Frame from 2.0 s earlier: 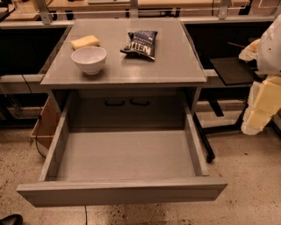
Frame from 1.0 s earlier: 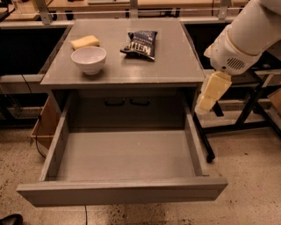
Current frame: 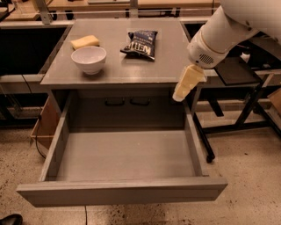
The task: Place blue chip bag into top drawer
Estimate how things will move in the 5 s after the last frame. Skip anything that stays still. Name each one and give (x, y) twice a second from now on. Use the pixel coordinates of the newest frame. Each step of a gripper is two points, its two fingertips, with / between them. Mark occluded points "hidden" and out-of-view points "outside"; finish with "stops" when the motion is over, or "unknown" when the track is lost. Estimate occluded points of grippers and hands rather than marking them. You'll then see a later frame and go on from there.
robot gripper with yellow fingers: (177, 99)/(188, 48) (162, 89)/(177, 45) (152, 80)/(169, 41) (145, 70)/(160, 36) (141, 64)/(155, 33) (137, 59)/(152, 33) (136, 56)/(149, 36) (137, 53)/(145, 40) (139, 49)/(143, 44) (142, 46)/(146, 40) (142, 47)/(147, 40)

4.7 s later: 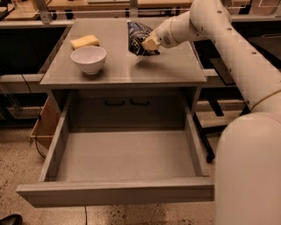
blue chip bag: (142, 40) (142, 42) (141, 44) (140, 47) (140, 53) (147, 64) (144, 74) (147, 88) (152, 104) (153, 117) (155, 127)
robot gripper with yellow fingers: (143, 45)/(147, 39) (142, 48)/(147, 40) (142, 51)/(147, 42) (142, 54)/(148, 43) (144, 61)/(150, 47) (153, 73)/(158, 58) (152, 83)/(157, 66) (156, 96)/(159, 80) (162, 113)/(163, 97) (162, 125)/(162, 111) (162, 134)/(162, 120)

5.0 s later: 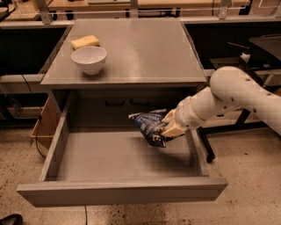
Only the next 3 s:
blue chip bag: (155, 127) (152, 131) (150, 132) (149, 135) (148, 142) stops
robot gripper with yellow fingers: (162, 134)/(162, 120) (158, 137)/(159, 125) (156, 138)/(157, 126) (156, 143)/(157, 121) (162, 155)/(160, 108) (177, 143)/(176, 89) (196, 123)/(197, 59)

